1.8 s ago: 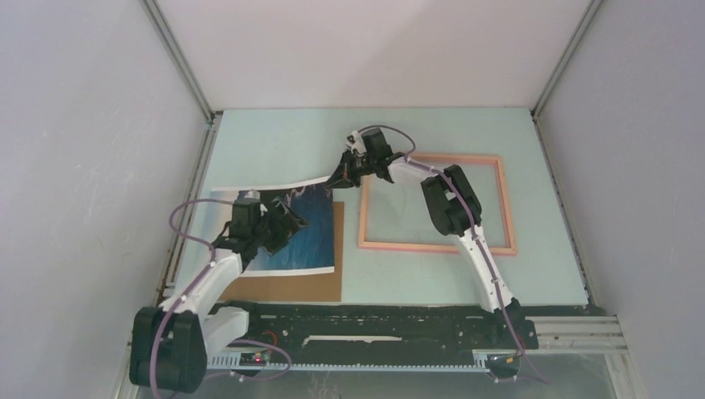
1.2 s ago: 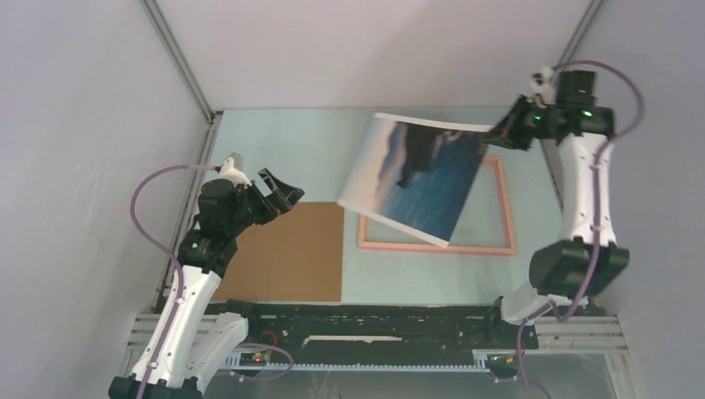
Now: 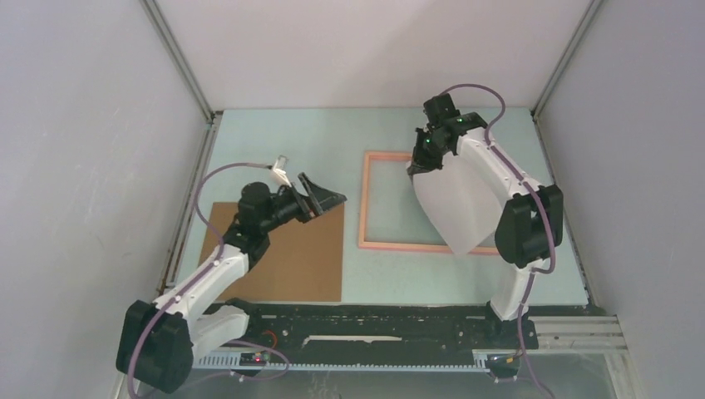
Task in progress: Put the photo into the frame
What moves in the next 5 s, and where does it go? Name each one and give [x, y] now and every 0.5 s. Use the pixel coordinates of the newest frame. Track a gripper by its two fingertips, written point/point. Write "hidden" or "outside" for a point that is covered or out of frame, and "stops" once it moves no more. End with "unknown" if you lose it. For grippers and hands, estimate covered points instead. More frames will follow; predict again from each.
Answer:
seascape photo: [465, 197] [447, 195] [447, 196] [442, 198] [432, 200] [430, 200] [432, 200] stops
robot's left gripper: [332, 204]/[344, 197] [370, 206]/[388, 203] [383, 191]/[404, 189] [399, 199]/[405, 199] [384, 200]/[384, 200] [374, 190]/[374, 190] [378, 184]/[378, 184] [383, 188]/[383, 188] [371, 186]/[382, 186] [328, 173]/[353, 175] [270, 258]/[294, 243]
robot's right gripper: [412, 172]/[412, 172] [392, 167]/[392, 167] [397, 166]/[397, 166] [401, 167]/[401, 167] [436, 144]/[456, 153] [463, 161]/[483, 169] [461, 165]/[480, 173] [464, 168]/[481, 177] [462, 172]/[479, 181] [444, 182]/[462, 189] [342, 238]/[356, 243]

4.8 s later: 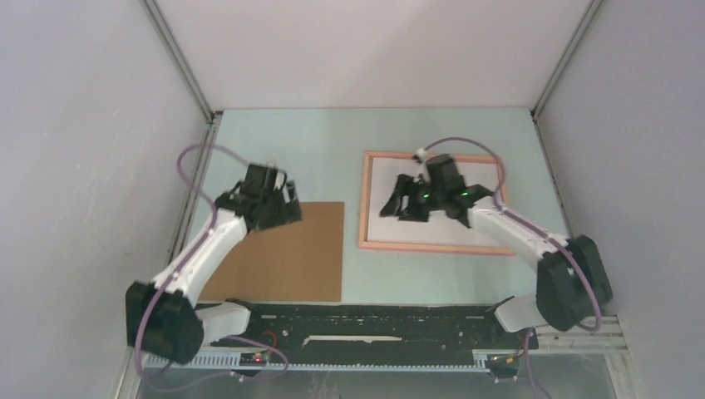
brown backing board: [272, 251] [273, 250] [272, 248] [270, 244] [273, 239] [294, 237] [298, 238] [298, 238] [298, 234] [315, 219] [332, 206]
robot's left gripper: [275, 224]/[301, 217] [274, 257]/[294, 237] [279, 252]/[295, 230] [281, 249]/[295, 227] [293, 240]/[309, 221] [335, 234]/[352, 217] [333, 233]/[353, 222] [307, 250]/[328, 237] [307, 249]/[329, 239] [328, 232]/[356, 251] [323, 229]/[348, 247]
robot's right gripper: [381, 214]/[397, 218] [330, 258]/[343, 263] [332, 259]/[345, 266] [327, 256]/[335, 263] [332, 244]/[336, 250] [364, 236]/[368, 242] [379, 220]/[384, 224] [362, 232]/[366, 235] [361, 233]/[361, 233] [377, 203]/[377, 203] [393, 189]/[393, 189]

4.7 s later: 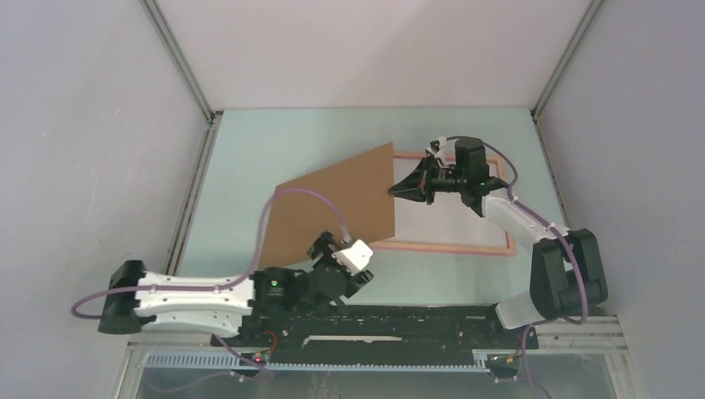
brown backing board: [329, 208] [334, 203] [318, 195] [306, 193] [327, 209] [344, 227] [350, 233] [368, 225] [411, 188] [454, 156] [490, 153]
robot's left gripper: [333, 240]/[359, 264] [320, 225]/[336, 234] [318, 215]/[318, 215] [278, 161]/[278, 161] [322, 167]/[322, 167] [358, 187]/[358, 187] [364, 196]/[364, 196] [358, 186]/[362, 191] [265, 159]/[290, 153] [332, 194]/[350, 189] [358, 206]/[370, 202]
robot's right gripper: [389, 192]/[389, 192] [395, 189]/[395, 189] [400, 164]/[402, 174] [450, 136]/[458, 142] [400, 196]/[412, 198] [424, 165]/[431, 155] [414, 203]/[411, 193] [415, 202]/[415, 202] [470, 162]/[470, 162] [511, 138]/[511, 138] [545, 139]/[545, 139]

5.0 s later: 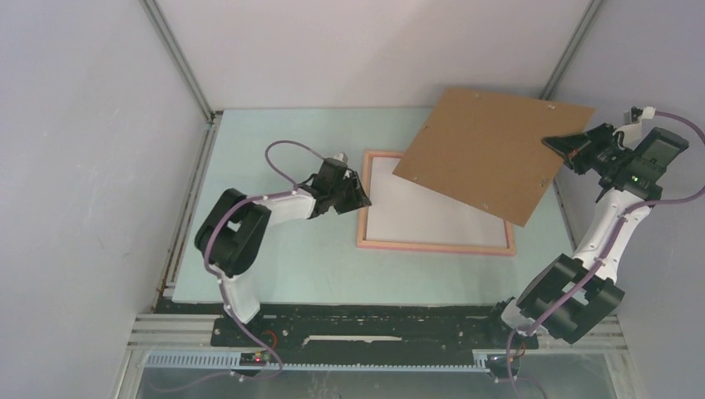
seascape photo: [436, 202] [429, 202] [414, 203] [410, 206] [410, 207] [410, 207] [409, 207] [409, 207] hidden hidden hidden
brown backing board: [492, 153] [467, 167] [432, 183] [421, 191] [414, 194] [410, 196] [409, 200] [409, 203] stops
pink wooden picture frame: [436, 203] [429, 203] [414, 204] [410, 206] stops
robot's left gripper: [358, 206]/[370, 203] [360, 206]/[362, 206] [335, 211]/[336, 211] [325, 205]/[335, 202] [334, 209]/[337, 207] [335, 206]/[338, 205] [336, 208]/[338, 207] [326, 204]/[333, 201] [327, 211]/[333, 207] stops
robot's right gripper: [545, 140]/[545, 140] [522, 143]/[522, 143] [476, 158]/[476, 158] [466, 162]/[466, 162] [458, 164]/[458, 164] [450, 164]/[450, 164] [442, 168]/[451, 180] [458, 158]/[483, 168] [410, 173]/[424, 177] [350, 202]/[350, 202] [344, 201]/[344, 201]

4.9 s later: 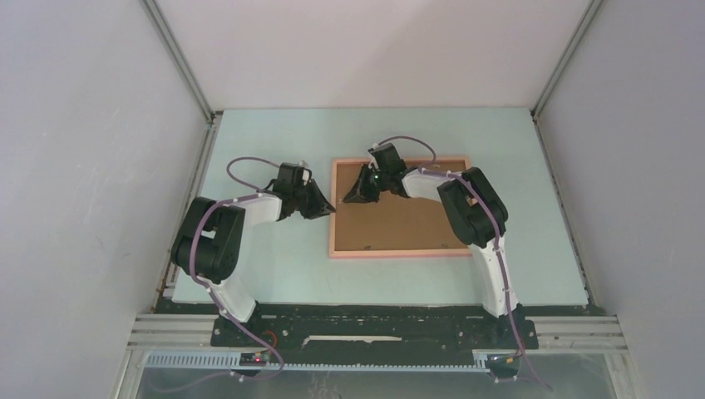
brown backing board: [409, 207] [407, 206] [405, 205] [439, 227] [442, 227] [433, 223] [414, 214] [402, 207] [401, 207] stops
pink wooden picture frame: [409, 207] [407, 206] [405, 205] [439, 227] [442, 227] [433, 223] [414, 214] [402, 207] [401, 207] stops
robot's left gripper: [332, 211]/[333, 210] [332, 210]/[333, 209] [330, 214]/[334, 212] [371, 258]/[378, 255] [349, 181]/[369, 177] [365, 190]/[383, 190] [349, 214]/[363, 210] [328, 213]/[343, 207] [326, 203]/[338, 198] [329, 202]/[334, 200] [330, 204]/[335, 203]
robot's right gripper: [345, 201]/[345, 201] [338, 198]/[338, 198] [350, 184]/[356, 187] [432, 182]/[448, 192] [478, 200]/[495, 215] [508, 233]/[518, 254] [470, 204]/[483, 218] [465, 174]/[485, 184] [370, 184]/[376, 189] [356, 195]/[356, 195] [345, 188]/[345, 188]

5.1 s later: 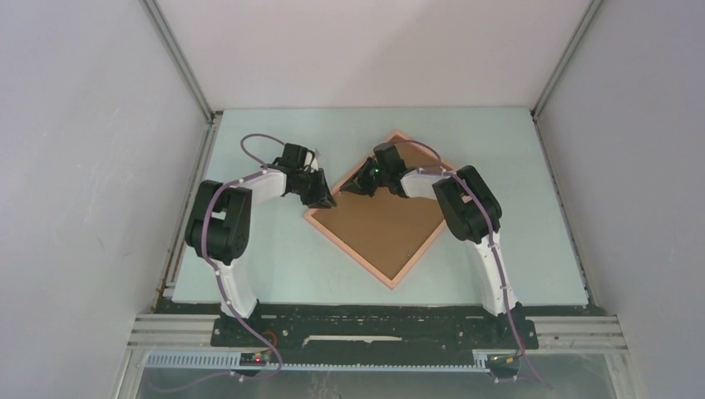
brown backing board: [393, 207] [393, 207] [393, 207] [398, 209] [401, 211] [404, 214] stops
pink wooden picture frame: [393, 207] [393, 207] [393, 207] [398, 209] [401, 211] [404, 214] stops
robot's left gripper: [331, 206]/[335, 204] [321, 192]/[333, 188] [322, 201]/[328, 199] [321, 202]/[329, 199] [321, 213]/[329, 208] [331, 230]/[338, 224] [331, 241]/[344, 236] [329, 224]/[345, 220] [331, 230]/[345, 225] stops
robot's right gripper: [342, 188]/[342, 188] [350, 188]/[351, 190] [341, 191]/[342, 191] [343, 188]/[345, 189] [454, 168]/[472, 179] [441, 198]/[457, 208] [435, 205]/[457, 210] [466, 189]/[489, 203] [468, 193]/[482, 202] [472, 195]/[479, 199] [468, 196]/[476, 200]

